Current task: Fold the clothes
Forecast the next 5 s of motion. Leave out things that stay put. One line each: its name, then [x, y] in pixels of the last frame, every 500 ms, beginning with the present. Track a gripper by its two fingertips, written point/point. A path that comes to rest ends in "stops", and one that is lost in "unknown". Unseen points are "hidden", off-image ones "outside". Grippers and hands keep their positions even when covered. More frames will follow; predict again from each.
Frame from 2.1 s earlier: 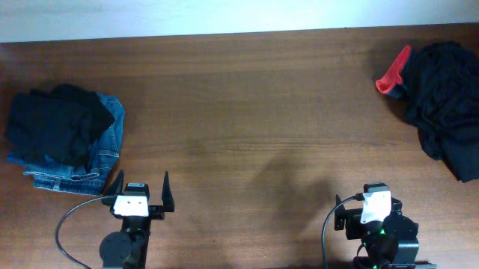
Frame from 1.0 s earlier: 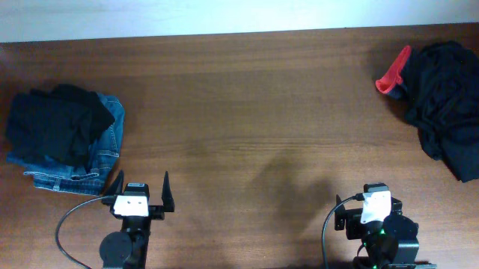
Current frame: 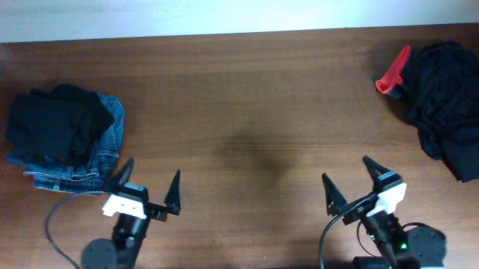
black pants: [449, 108] [449, 108] [449, 108] [449, 108] [445, 100] [418, 79] [384, 66] [354, 96] [283, 154] [241, 188] [244, 175]
black garment with red waistband: [416, 81] [416, 81] [416, 81] [416, 81] [411, 80] [402, 87] [398, 96] [400, 91] stops
robot's left gripper: [131, 163]/[178, 174] [128, 104]/[175, 110] [141, 104]/[182, 105] stops
robot's right gripper: [327, 173]/[366, 158] [323, 143]/[356, 137] [382, 85]/[415, 106] [432, 73]/[454, 96] [429, 78]/[429, 78] outside [454, 18]/[455, 18] [357, 58]/[358, 58] [344, 79]/[365, 79] [301, 122]/[329, 118] [286, 160]/[289, 159]

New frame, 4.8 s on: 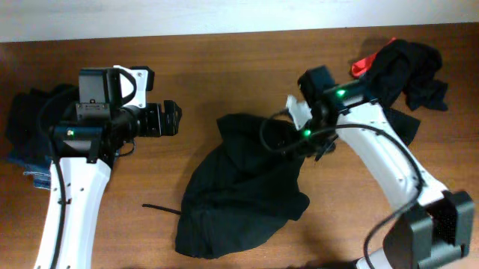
black pants: [241, 188] [248, 155] [284, 123] [301, 111] [304, 110] [304, 116] [302, 128] [297, 145] [289, 165] [282, 159] [276, 155]
robot's left gripper: [141, 109]/[181, 109] [139, 106]/[181, 106] [139, 106]/[181, 106] [157, 111]/[195, 112] [152, 97]/[193, 101] stops
robot's right gripper: [281, 159]/[305, 154] [270, 98]/[270, 98] [323, 77]/[341, 77] [297, 105]/[327, 103] [278, 147]/[303, 143] [297, 118]/[297, 118] [337, 103]/[337, 103] [317, 111]/[317, 111] [350, 172]/[350, 172] [327, 122]/[328, 122] [266, 77]/[266, 77]

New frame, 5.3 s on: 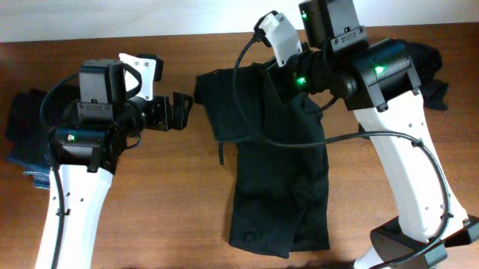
black pants: [273, 155] [260, 155] [267, 160] [270, 159] [274, 160] [277, 168] [263, 153] [238, 143] [213, 144] [189, 139] [167, 106]
robot's left gripper: [151, 94]/[193, 98] [150, 94]/[192, 103] [156, 88]/[197, 101] [164, 81]/[204, 113] [181, 87]/[214, 128] [210, 111]/[219, 132] [191, 111]/[192, 112] [173, 99]/[175, 100] [168, 95]/[170, 96] [159, 51]/[161, 53] outside
robot's right gripper: [254, 78]/[255, 78] [248, 81]/[248, 80] [278, 99]/[279, 99] [278, 93]/[278, 93] [302, 118]/[302, 117] [311, 130]/[311, 129] [325, 91]/[326, 90] [310, 66]/[311, 66] [314, 91]/[343, 78] [301, 117]/[333, 98] [286, 110]/[320, 91]

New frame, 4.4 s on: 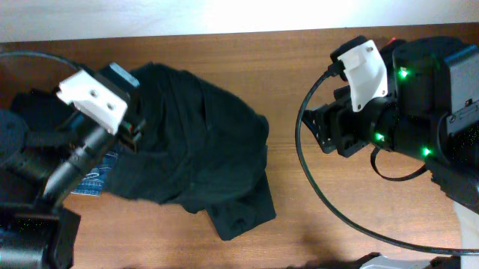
black pants: [193, 146] [171, 113] [149, 79] [127, 46] [120, 45] [120, 45] [120, 45] [121, 45] [123, 46] [147, 43] [207, 41]
robot's left gripper: [163, 66]/[164, 67] outside outside outside outside outside outside outside outside outside outside
robot's right gripper: [302, 115]/[334, 96] [291, 111]/[325, 92] [262, 102]/[293, 87] [234, 84]/[262, 69] [192, 55]/[214, 80] [160, 37]/[173, 79] [181, 51]/[189, 90] [188, 49]/[185, 87] [172, 53]/[167, 83] [189, 55]/[189, 56] outside

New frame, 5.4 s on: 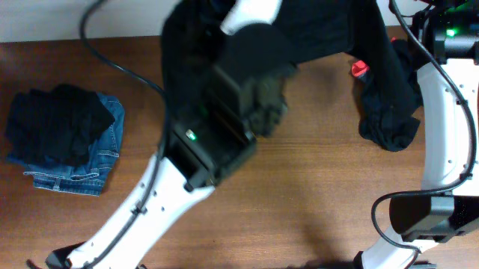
black pants: [277, 41] [299, 75] [326, 75] [273, 90] [232, 108] [214, 111] [209, 116] stops
robot's left gripper: outside [271, 50]/[274, 50] [282, 72]/[284, 72] [200, 65]/[202, 65] [146, 64]/[147, 64] [111, 79]/[124, 74] [111, 80]/[125, 75] [176, 71]/[190, 73] [210, 89]/[223, 94] [203, 95]/[220, 100] [204, 104]/[212, 107]
robot's right gripper: outside outside outside outside [248, 35]/[251, 38] [224, 24]/[236, 24] [250, 89]/[269, 93] [287, 84]/[315, 90] [293, 91]/[321, 96] [349, 72]/[372, 91] [357, 70]/[377, 91]

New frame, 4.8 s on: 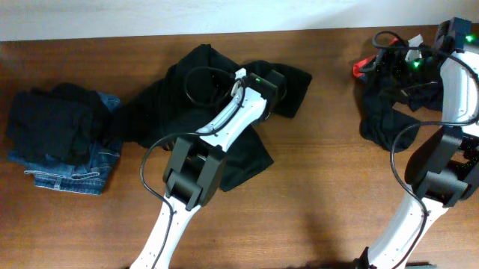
black pants: [208, 117] [207, 116] [207, 115] [204, 114] [202, 112] [221, 86] [242, 97] [251, 93] [257, 84] [276, 98] [239, 83]
robot's left gripper: [203, 103]/[220, 110] [197, 105]/[197, 105] [179, 61]/[179, 61] [166, 55]/[166, 55] [160, 52]/[160, 52] [123, 35]/[123, 35] [137, 68]/[137, 68] [156, 61]/[156, 61] [144, 44]/[144, 44] [192, 44]/[192, 44] [92, 38]/[92, 38]
robot's right gripper: [359, 71]/[379, 92] [357, 70]/[377, 91] [320, 81]/[342, 89] [290, 85]/[316, 93] [297, 94]/[297, 94] [352, 64]/[352, 64] [397, 60]/[398, 60] [431, 71]/[431, 71] [427, 75]/[428, 76] [466, 76]/[467, 76] [448, 69]/[449, 69]

